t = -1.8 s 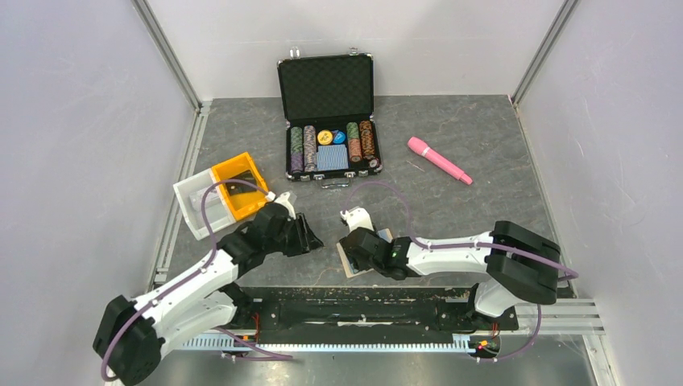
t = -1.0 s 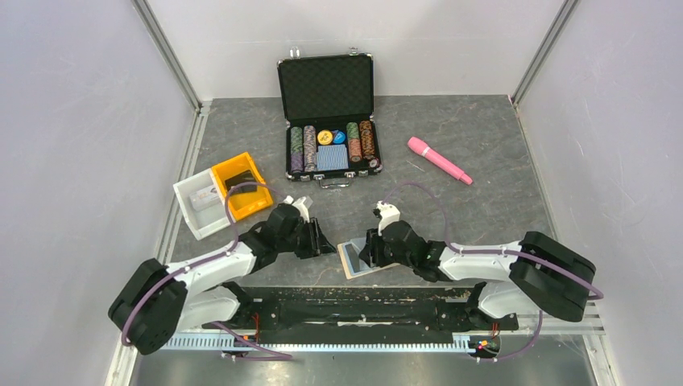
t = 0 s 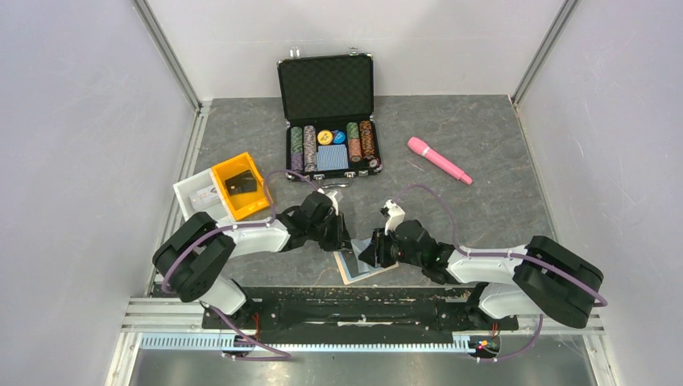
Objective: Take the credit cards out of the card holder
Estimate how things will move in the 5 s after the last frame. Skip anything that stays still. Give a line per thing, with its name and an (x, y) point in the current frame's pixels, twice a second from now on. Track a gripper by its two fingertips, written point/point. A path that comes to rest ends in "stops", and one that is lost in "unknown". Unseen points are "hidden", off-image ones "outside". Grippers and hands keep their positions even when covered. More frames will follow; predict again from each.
robot's left gripper: (354, 248)/(355, 248) (370, 250)/(371, 250) (372, 246)/(373, 246) (350, 251)/(350, 251) (343, 259)/(343, 259) stops
robot's right gripper: (359, 256)/(364, 254) (368, 249)/(382, 243) (368, 243)/(380, 237) (363, 252)/(369, 248) (365, 258)/(369, 256) (365, 263)/(368, 261) (364, 266)/(366, 265) (365, 265)/(367, 265) (364, 265)/(366, 265) (368, 265)/(368, 265) (375, 262)/(375, 262)

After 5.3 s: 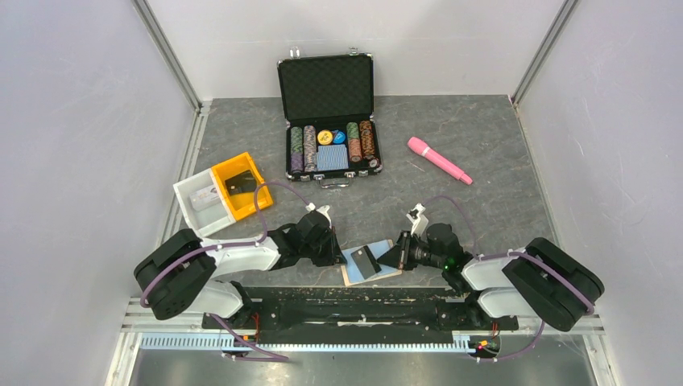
black credit card: (366, 261) (366, 262) (365, 262) (365, 262) (366, 261) (375, 253) (385, 242) (392, 231) (388, 233) (373, 252) (363, 267)
robot's left gripper: (346, 262)/(346, 262) (347, 261)/(347, 261) (349, 261)/(349, 261) (350, 261)/(350, 261) (351, 261)/(351, 261) (351, 261)/(351, 261) (351, 261)/(351, 261) (349, 257)/(358, 256) (352, 238)/(363, 240) (350, 229)/(361, 236) (355, 245)/(365, 251)
robot's right gripper: (377, 260)/(377, 260) (379, 258)/(380, 258) (376, 264)/(379, 264) (372, 266)/(374, 266) (375, 264)/(375, 264) (383, 260)/(383, 260) (394, 246)/(394, 246) (400, 236)/(400, 236) (397, 237)/(397, 237) (384, 254)/(384, 254) (377, 268)/(377, 268)

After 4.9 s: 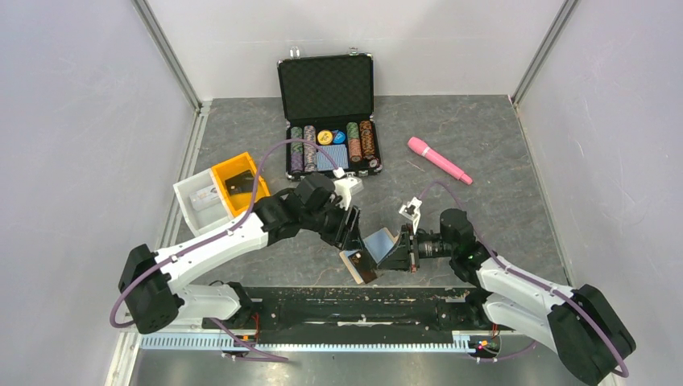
black credit card: (363, 267) (365, 268) (365, 270) (360, 255) (305, 195) (248, 183) stops
robot's left gripper: (353, 240)/(363, 247) (356, 253)/(362, 258) (357, 260)/(357, 260) (351, 245)/(351, 245) (293, 189)/(293, 189) (237, 170)/(237, 170) (230, 177)/(230, 177) (238, 181)/(238, 181) (239, 176)/(239, 176) stops
robot's right gripper: (377, 266)/(377, 266) (376, 268)/(376, 268) (376, 270)/(376, 270) (376, 269)/(376, 257) (375, 264)/(381, 249) (375, 265)/(382, 250) (374, 265)/(382, 250) (373, 262)/(381, 247) stops

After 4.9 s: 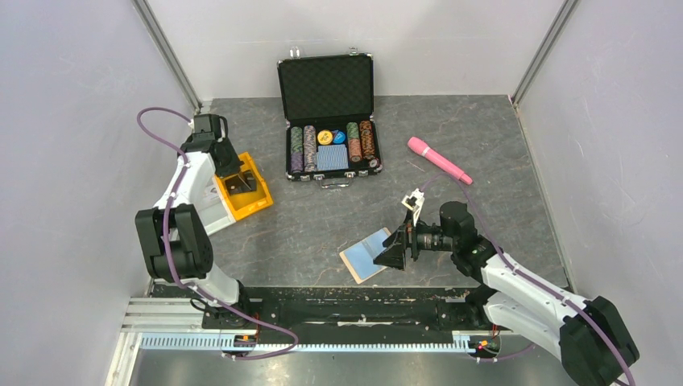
robot's left gripper: (238, 171)/(238, 171) (239, 173)/(239, 173) (237, 172)/(237, 172) (234, 172)/(234, 172) (229, 173)/(233, 171) (238, 177)/(238, 177) (250, 193)/(250, 193) (249, 196)/(249, 196) (247, 192)/(247, 192) (248, 187)/(248, 187) (250, 183)/(250, 183)

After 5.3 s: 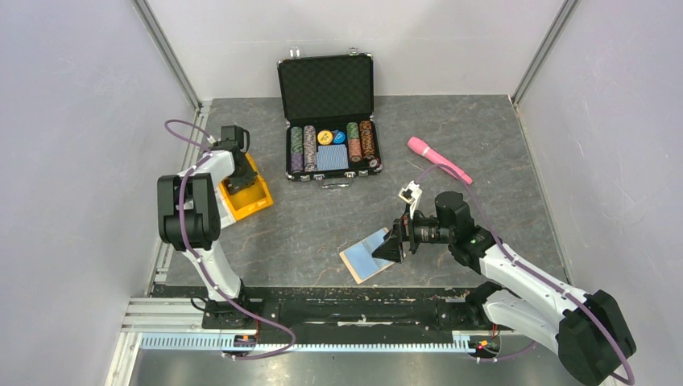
robot's left gripper: (248, 185)/(248, 185) (253, 169)/(253, 169) (303, 195)/(308, 195) (287, 212)/(296, 211) (285, 214)/(295, 213) (289, 218)/(299, 217) (310, 236)/(318, 235) (320, 242)/(326, 241) (294, 193)/(314, 194) (275, 193)/(299, 197) (273, 196)/(297, 202)
robot's right gripper: (373, 253)/(383, 238) (376, 246)/(392, 233) (367, 264)/(387, 248) (355, 268)/(375, 250) (357, 263)/(369, 253) (364, 255)/(368, 252) (370, 248)/(372, 248) (367, 250)/(378, 246) (380, 214)/(406, 202) (416, 195)/(449, 187) (421, 195)/(454, 189)

